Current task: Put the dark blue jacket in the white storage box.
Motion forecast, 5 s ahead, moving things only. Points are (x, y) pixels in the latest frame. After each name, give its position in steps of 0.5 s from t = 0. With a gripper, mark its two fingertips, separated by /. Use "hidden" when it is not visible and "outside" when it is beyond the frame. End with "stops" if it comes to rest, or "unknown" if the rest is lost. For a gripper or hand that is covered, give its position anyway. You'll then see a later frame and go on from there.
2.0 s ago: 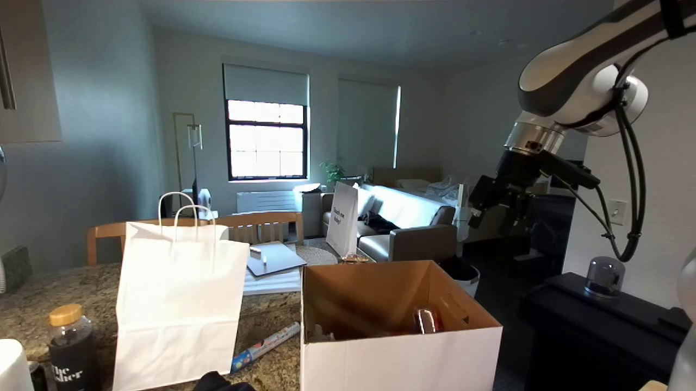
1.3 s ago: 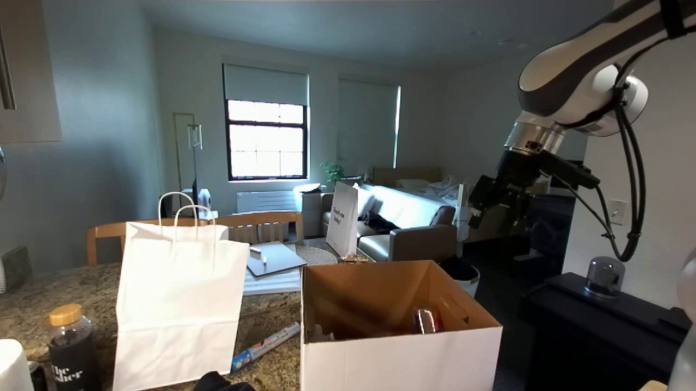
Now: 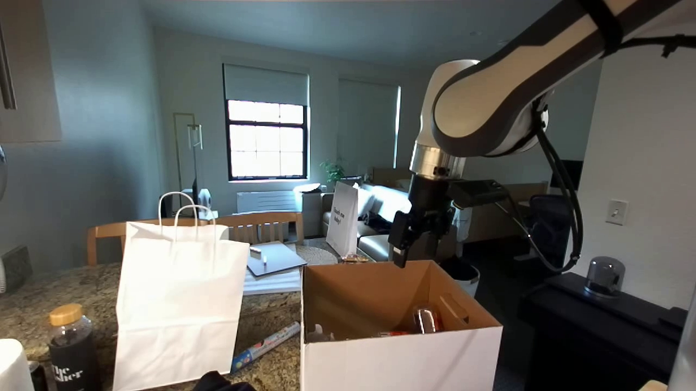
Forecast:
black two-finger robot gripper: (399, 266)/(431, 255) (364, 277)/(389, 255) (371, 316)/(383, 285) (306, 315)/(320, 276) (221, 348)/(256, 304) (135, 384)/(193, 335) (122, 390)/(179, 377) outside outside outside outside

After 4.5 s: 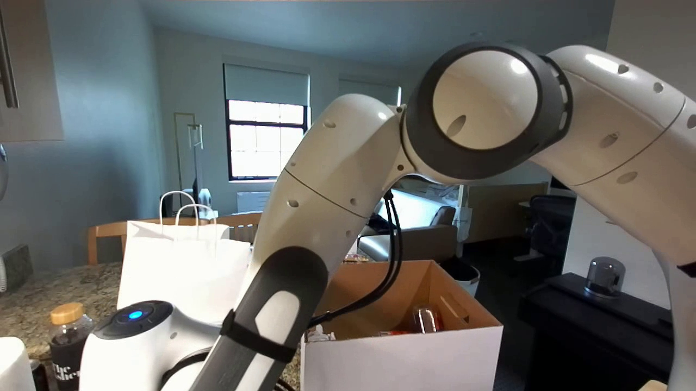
dark blue jacket with white stripes: hidden hidden hidden (209, 387) (193, 360) (169, 320) (146, 280) (272, 186) (389, 143) (465, 177) (437, 223)
black two-finger robot gripper: outside outside outside outside outside outside (146, 169)/(158, 168) (283, 74)/(293, 74) (403, 49)/(411, 50) (468, 98)/(476, 100) (440, 140)/(448, 142)

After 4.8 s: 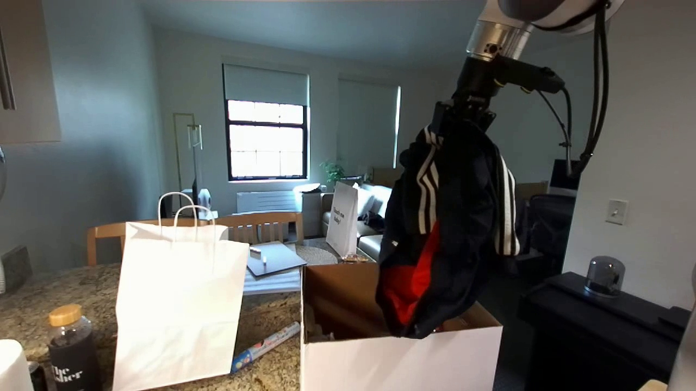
dark blue jacket with white stripes: (449, 223) (421, 225) (413, 250) (405, 256) (396, 261) (389, 269) (390, 283) (390, 297) (389, 308) (386, 315) (384, 321)
black two-finger robot gripper: (454, 141)/(461, 143) (422, 141)/(430, 144) (410, 176)/(418, 178) (398, 187)/(405, 189) (385, 198)/(393, 200) (377, 212)/(384, 214) (385, 239)/(393, 240) (393, 266)/(401, 267) (394, 290)/(402, 290) (385, 308)/(393, 307) (374, 320)/(381, 318)

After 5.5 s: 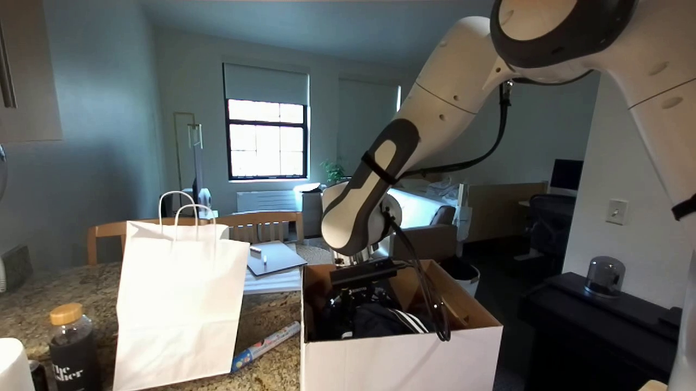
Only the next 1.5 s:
black two-finger robot gripper: (363, 330)/(371, 329) (367, 337)/(379, 335) (363, 330)/(409, 327) (359, 297)/(407, 294)

